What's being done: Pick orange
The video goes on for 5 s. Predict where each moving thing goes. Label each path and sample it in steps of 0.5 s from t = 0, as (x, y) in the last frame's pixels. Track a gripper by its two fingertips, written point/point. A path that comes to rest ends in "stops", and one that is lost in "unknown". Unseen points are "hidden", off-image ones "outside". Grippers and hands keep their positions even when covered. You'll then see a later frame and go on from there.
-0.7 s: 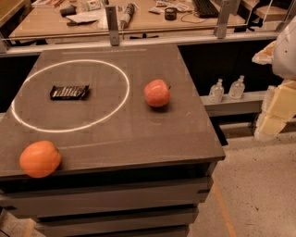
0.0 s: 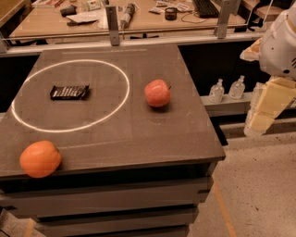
robot gripper: (252, 133)/(242, 56) (202, 124)/(188, 45) (155, 126)/(136, 50) (117, 137)/(93, 65) (92, 152)/(66, 86) (82, 162)/(52, 94) (72, 171)/(38, 103) (65, 178)/(29, 112) (58, 179)/(30, 130) (50, 178)/(31, 149) (50, 173)/(33, 148)

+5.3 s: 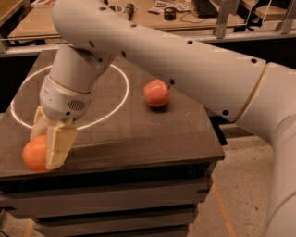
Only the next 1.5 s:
orange: (42, 154) (70, 119) (101, 101) (122, 92)
robot gripper: (52, 167)/(35, 143) (78, 130)/(63, 108) (108, 112)/(94, 91) (130, 102)/(116, 81)

